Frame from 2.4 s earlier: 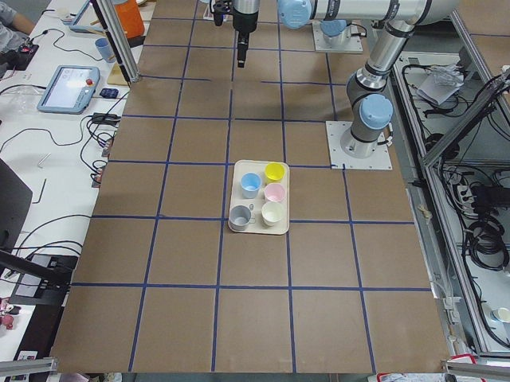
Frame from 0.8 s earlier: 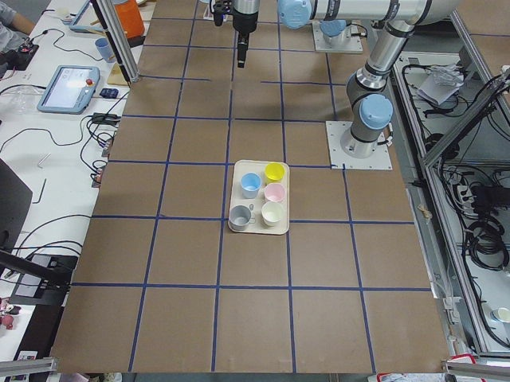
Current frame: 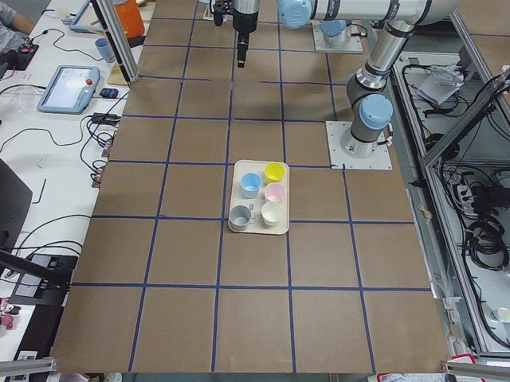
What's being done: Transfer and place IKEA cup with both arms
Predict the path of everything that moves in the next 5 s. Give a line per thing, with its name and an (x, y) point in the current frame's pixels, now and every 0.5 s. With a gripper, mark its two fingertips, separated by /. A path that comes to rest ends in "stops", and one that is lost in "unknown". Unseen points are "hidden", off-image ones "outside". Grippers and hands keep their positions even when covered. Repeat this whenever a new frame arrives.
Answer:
robot's left gripper: (241, 67)/(242, 51) (241, 67)/(242, 51) (241, 68)/(242, 52) (241, 68)/(242, 52) (240, 67)/(242, 51) (240, 66)/(242, 49) (240, 61)/(240, 41) (241, 40)/(239, 13) (236, 12)/outside (224, 1)/outside outside

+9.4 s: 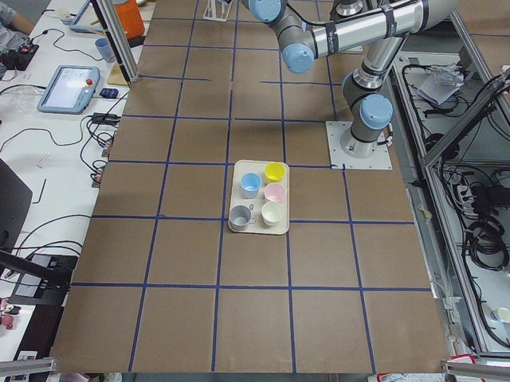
light blue cup: hidden hidden hidden hidden hidden (226, 80) (233, 105) (242, 141) (245, 152) (248, 162) (250, 163)
robot's left gripper: outside outside outside outside (214, 13)/(214, 11) (224, 67)/(224, 67) (239, 111)/(239, 111) (245, 140)/(246, 139) (249, 155)/(250, 154) (252, 158)/(252, 157) (252, 162)/(255, 154)

